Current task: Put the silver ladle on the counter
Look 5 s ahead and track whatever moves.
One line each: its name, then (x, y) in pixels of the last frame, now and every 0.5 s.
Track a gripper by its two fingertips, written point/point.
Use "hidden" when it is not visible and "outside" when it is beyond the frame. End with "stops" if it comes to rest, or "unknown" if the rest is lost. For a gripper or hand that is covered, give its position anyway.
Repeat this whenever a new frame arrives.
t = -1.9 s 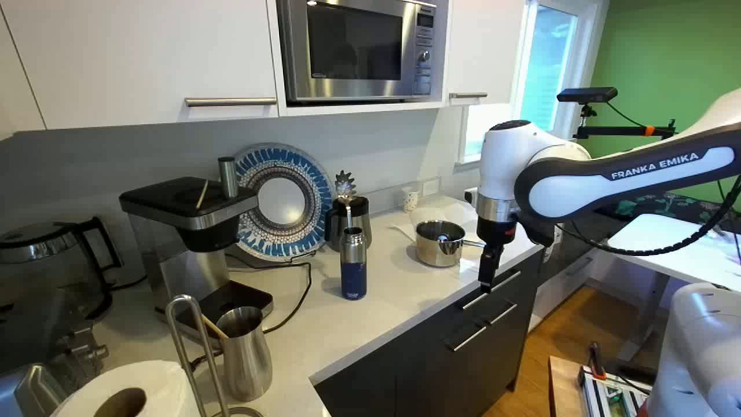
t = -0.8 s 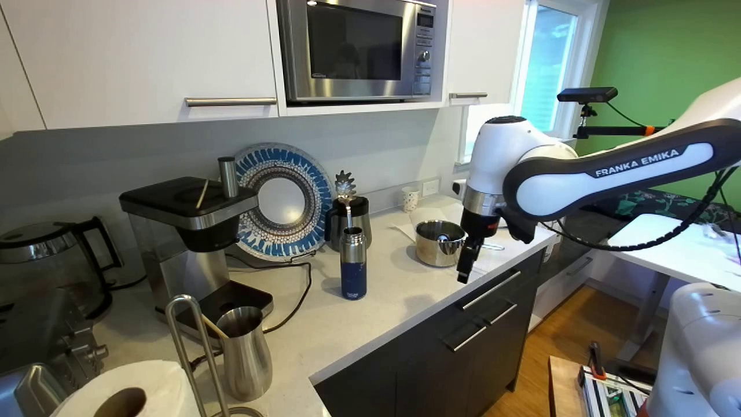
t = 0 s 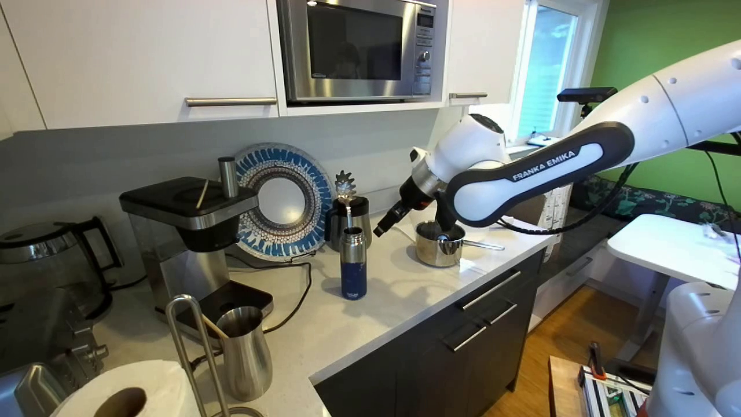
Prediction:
gripper: (393, 219)/(377, 234) (381, 226)/(366, 239) (381, 217)/(362, 227) (401, 190)/(379, 198) (380, 203)/(353, 214) (381, 204)/(354, 215) (381, 202)/(352, 211) (375, 209)/(347, 217) (369, 213)/(341, 220) (361, 213)/(342, 218) (358, 215)/(341, 219)

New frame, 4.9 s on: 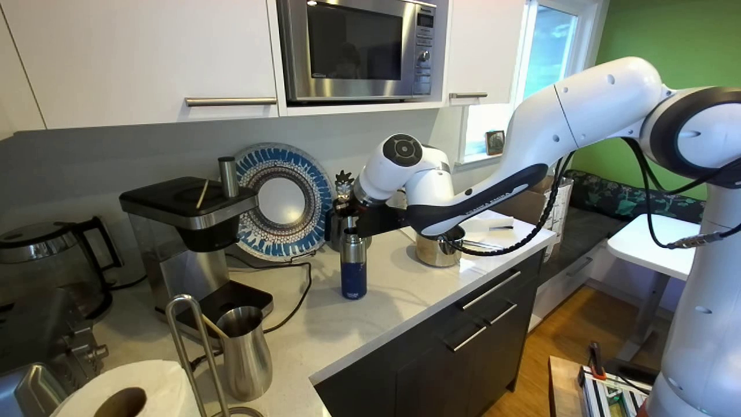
silver pasta ladle: (350, 229) (350, 229) (348, 229) (348, 219) (348, 201) (348, 182) (350, 163) (358, 152) (370, 146) (386, 160) (401, 182)
gripper: (358, 215)/(342, 219) (350, 217)/(344, 218) (348, 217)/(344, 218) (347, 206)/(343, 207) (346, 188)/(342, 189) (345, 172)/(341, 173) (349, 152)/(344, 152) (358, 141)/(354, 142) (371, 133)/(366, 134) (383, 138)/(379, 139) (397, 165)/(394, 166)

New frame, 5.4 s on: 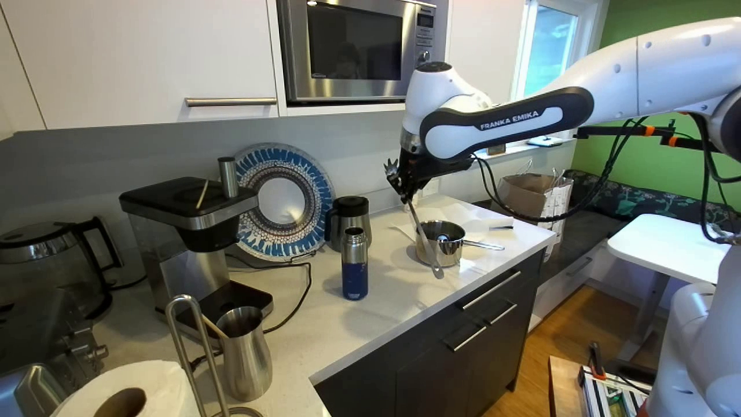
silver pasta ladle: (413, 215) (418, 230) (418, 231) (418, 241) (405, 257) (398, 264) (393, 269) stops
gripper: (409, 200)/(405, 201) (414, 216)/(410, 217) (414, 215)/(410, 216) (415, 227)/(411, 228) (404, 245)/(401, 245) (399, 250)/(396, 250) (396, 256)/(392, 256) (398, 259)/(387, 258) (399, 249)/(374, 248) (409, 223)/(383, 228) (421, 200)/(398, 211)

